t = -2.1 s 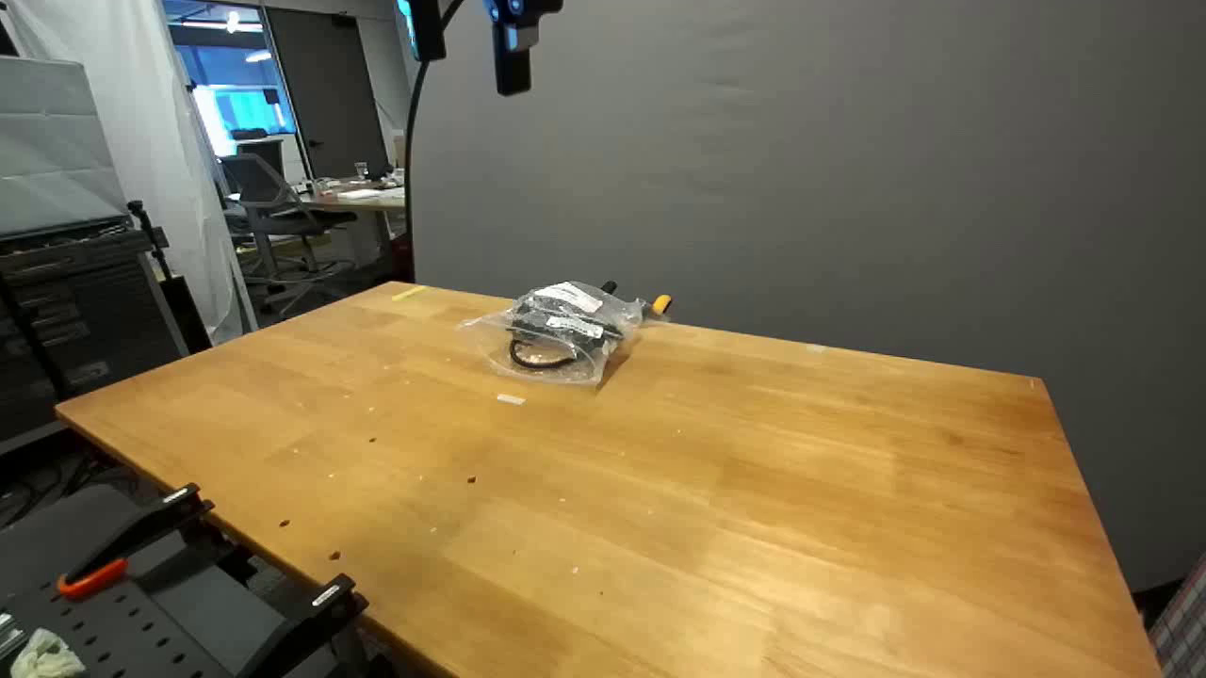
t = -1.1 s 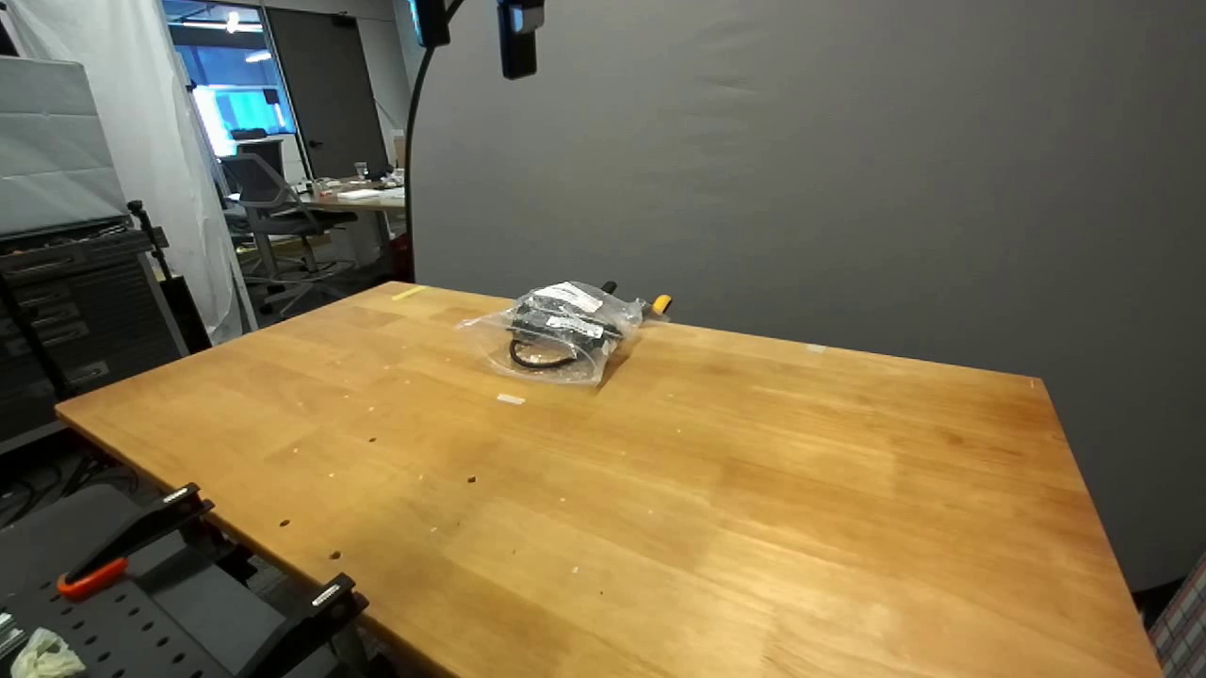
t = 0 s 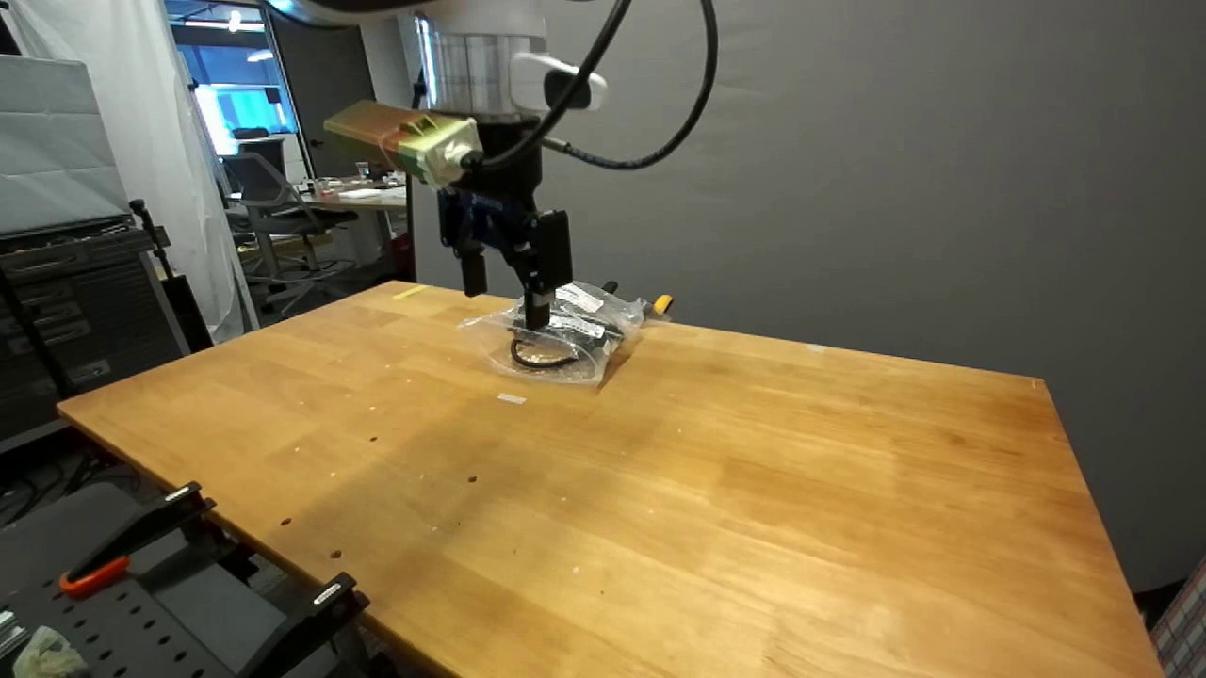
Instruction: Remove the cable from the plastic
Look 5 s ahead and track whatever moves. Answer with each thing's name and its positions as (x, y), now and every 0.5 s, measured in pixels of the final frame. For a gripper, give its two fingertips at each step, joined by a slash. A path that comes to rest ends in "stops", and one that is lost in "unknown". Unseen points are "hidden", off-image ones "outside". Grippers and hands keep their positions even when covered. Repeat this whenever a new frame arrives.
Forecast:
gripper: (537, 326)/(477, 297) (526, 379)/(477, 348) (525, 391)/(478, 364) (542, 381)/(494, 357) (551, 377)/(503, 352) (550, 366)/(500, 345) (543, 377)/(486, 367) (547, 367)/(489, 370) (540, 336)/(483, 343) (548, 329)/(491, 339) (552, 328)/(495, 338)

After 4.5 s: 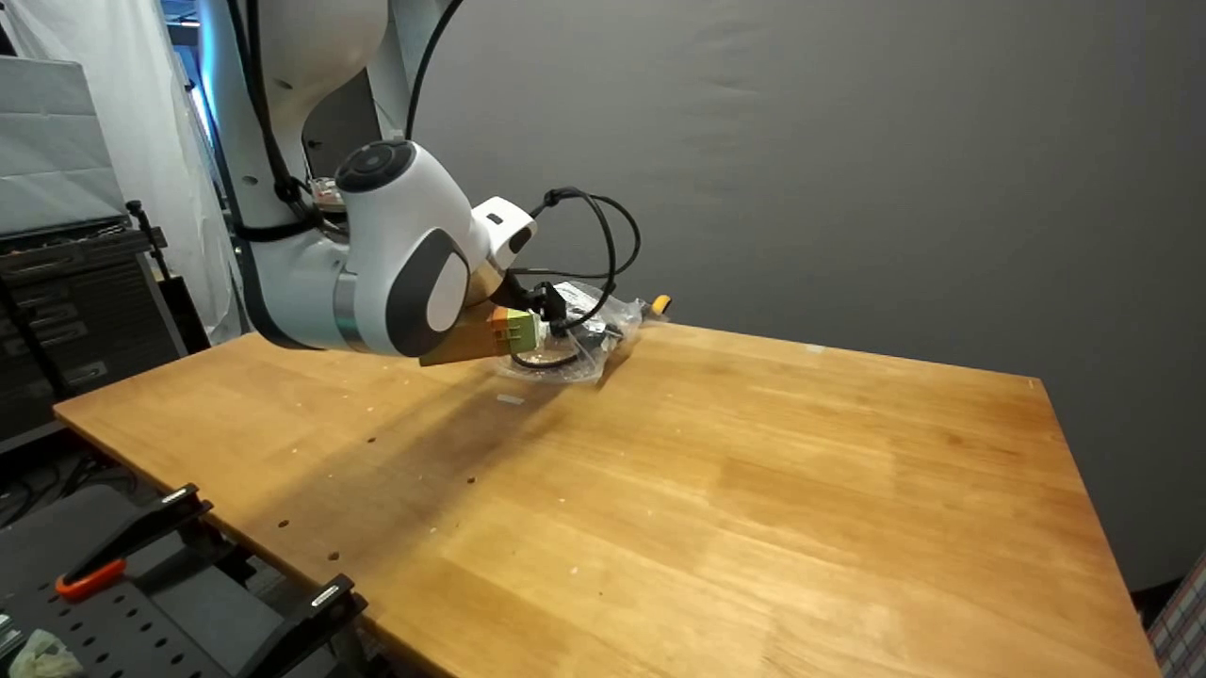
black cable harness with brackets: (562, 333) (562, 333) (562, 333) (563, 333) (565, 332) (569, 328) (559, 331) (541, 338) (523, 345) (454, 368) (366, 397)
clear plastic bag: (562, 335) (562, 335) (563, 335) (566, 335) (569, 334) (573, 328) (568, 331) (559, 338) (549, 345) (546, 351) (545, 356)
gripper: (549, 329)/(492, 338) (552, 327)/(495, 338) (553, 335)/(497, 345) (555, 346)/(500, 355) (552, 352)/(511, 358) (540, 354)/(527, 356) (539, 353)/(533, 354) (527, 364)/(521, 365) (472, 366)/(466, 367) (390, 369)/(383, 369) (257, 358)/(249, 355)

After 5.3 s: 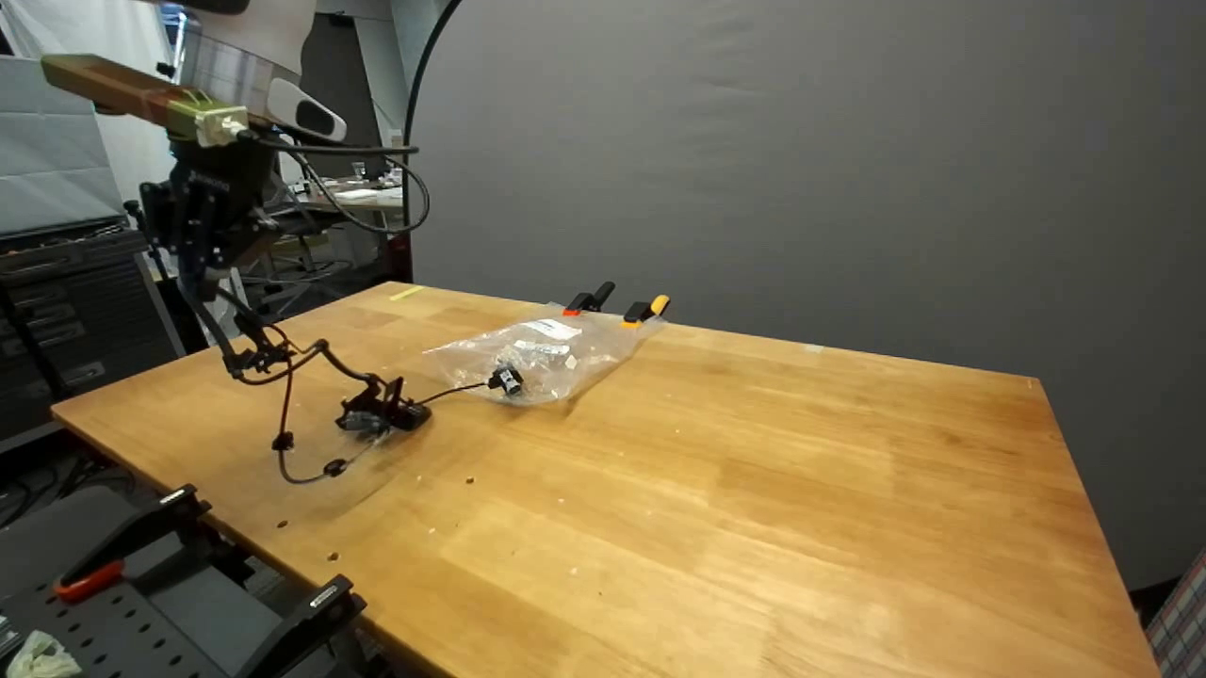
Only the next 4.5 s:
black cable harness with brackets: (347, 384) (350, 363) (341, 363) (300, 349) (322, 340) (381, 339) (395, 360) (389, 383) stops
gripper: (206, 302)/(197, 299) (250, 260)/(242, 257) (223, 249)/(216, 246) (176, 229)/(169, 226) (274, 227)/(268, 224) (388, 244)/(384, 238) (440, 293)/(434, 277) (497, 299)/(474, 246) (518, 242)/(476, 199) (554, 179)/(503, 177)

